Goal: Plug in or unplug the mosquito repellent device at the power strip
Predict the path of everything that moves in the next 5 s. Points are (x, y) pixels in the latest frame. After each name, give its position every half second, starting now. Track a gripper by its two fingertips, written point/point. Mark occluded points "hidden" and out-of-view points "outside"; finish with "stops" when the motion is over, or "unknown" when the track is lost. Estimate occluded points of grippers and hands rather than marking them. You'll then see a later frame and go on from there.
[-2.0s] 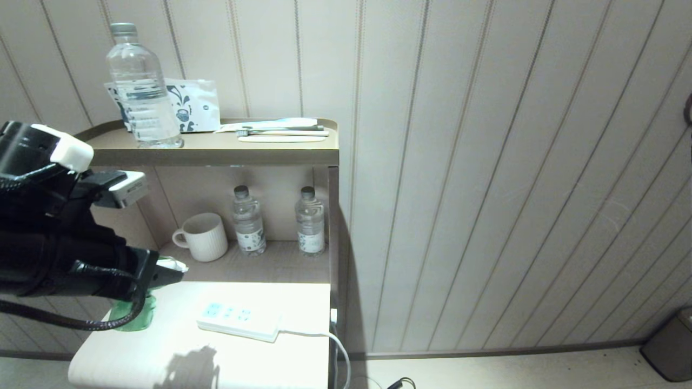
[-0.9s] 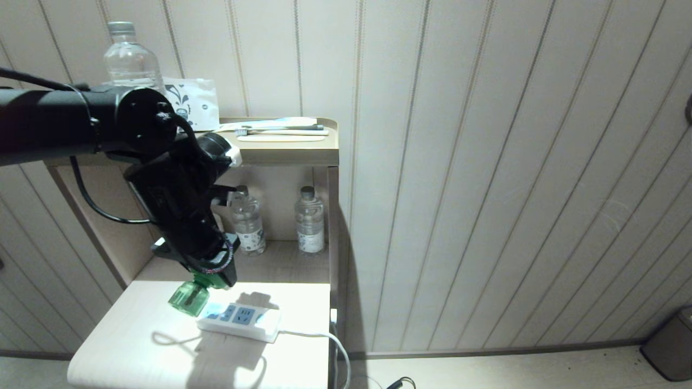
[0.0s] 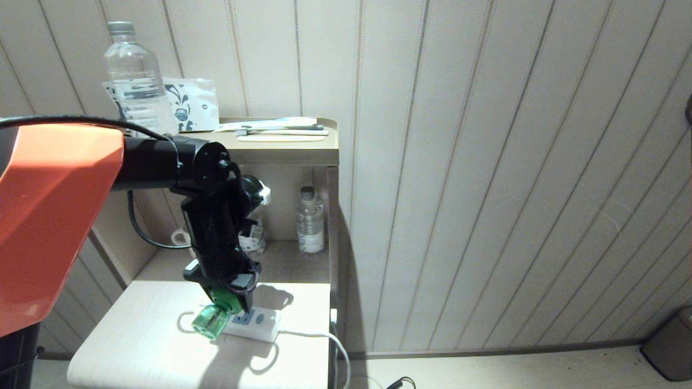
green mosquito repellent device: (220, 311) (223, 309) (223, 309) (226, 309) (228, 309) (229, 310) (229, 311) (231, 310) stops
robot's left gripper: (219, 307)/(247, 313) (223, 304)/(250, 310) (222, 305)/(249, 311) (226, 304)/(252, 309) (225, 307)/(251, 313) (228, 306)/(254, 311) (227, 309)/(253, 314) (229, 308)/(256, 312) (231, 310)/(257, 314) stops

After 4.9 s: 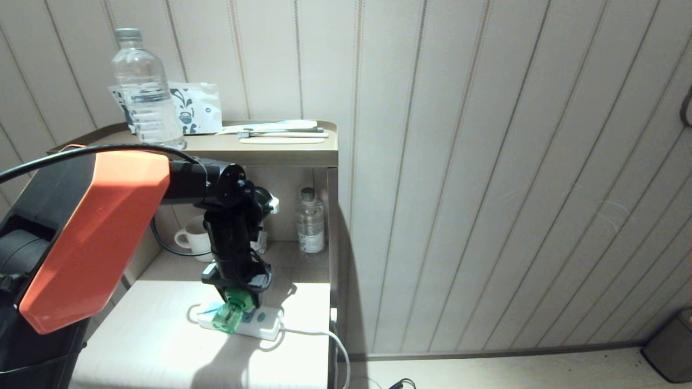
robot's left gripper: (232, 314)/(258, 318) (236, 312)/(261, 313) (239, 312)/(264, 312) (237, 316)/(262, 317) (230, 319)/(256, 320) (230, 323)/(256, 323) (233, 313)/(259, 314) (225, 304)/(263, 304) (213, 297)/(259, 299) (188, 284)/(233, 288) (143, 291)/(145, 291)

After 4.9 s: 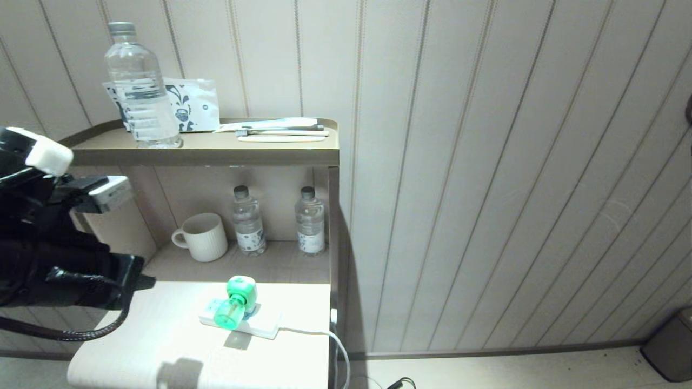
robot's left gripper: (154, 290)/(155, 290) (73, 328)/(75, 328) outside outside outside outside outside outside outside (99, 285)/(100, 285) (161, 271)/(192, 274)

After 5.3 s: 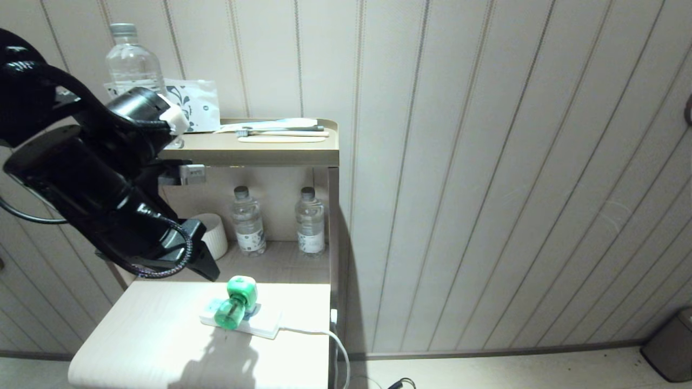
robot's left gripper: (175, 277)/(218, 282) (196, 296)/(248, 301) (205, 304)/(259, 308) (213, 302)/(265, 304) (211, 303)/(263, 304) (213, 306)/(265, 308) (217, 307)/(268, 310) (218, 309)/(269, 311) (221, 308)/(268, 310) (232, 307)/(259, 308) (229, 305)/(257, 306)

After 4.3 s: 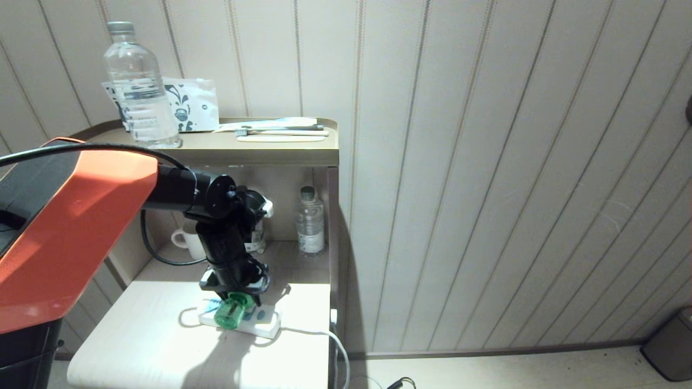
green mosquito repellent device: (236, 305) (232, 306) (228, 308) (224, 312) (223, 314) (223, 315) (225, 314) (229, 311) (243, 316) (247, 318) (249, 319)
white power strip: (240, 319) (237, 320) (234, 321) (231, 325) (231, 326) (230, 327) (232, 326) (238, 322) (252, 327) (255, 328) (257, 330)
robot's left gripper: (232, 307)/(259, 308) (231, 306)/(258, 307) (226, 309)/(254, 310) (224, 313)/(252, 314) (224, 315)/(252, 315) (223, 316)/(251, 317) (225, 313)/(253, 314) (229, 311)/(257, 312) (242, 316)/(271, 318) (244, 317)/(273, 319) (247, 319)/(276, 321)
robot's right gripper: outside outside outside outside outside outside outside (668, 270)/(669, 269) (481, 282)/(483, 281) (365, 319)/(367, 317) (321, 329)/(323, 328)

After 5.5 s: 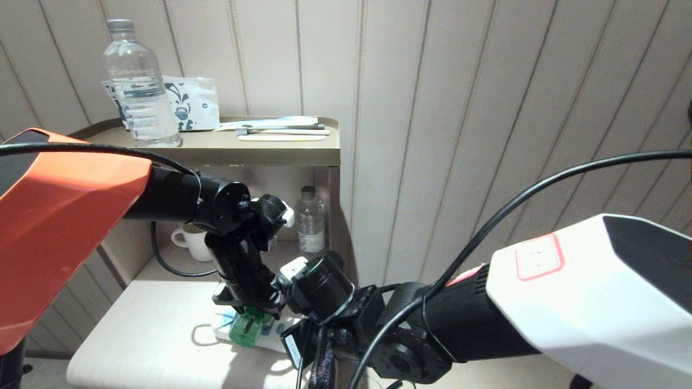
robot's left gripper: (249, 321)/(278, 323) (251, 322)/(279, 324) (252, 320)/(280, 322) (255, 320)/(283, 321) (256, 320)/(283, 321) (257, 316)/(285, 317) stops
robot's right gripper: (301, 334)/(302, 333) (295, 339)/(296, 338) (290, 334)/(292, 333) (294, 338)/(295, 337) (294, 342)/(295, 341) (295, 348)/(296, 347) (301, 356)/(302, 355) (297, 351)/(299, 350) (291, 334)/(292, 333) (294, 334)/(296, 334) (298, 341)/(299, 340)

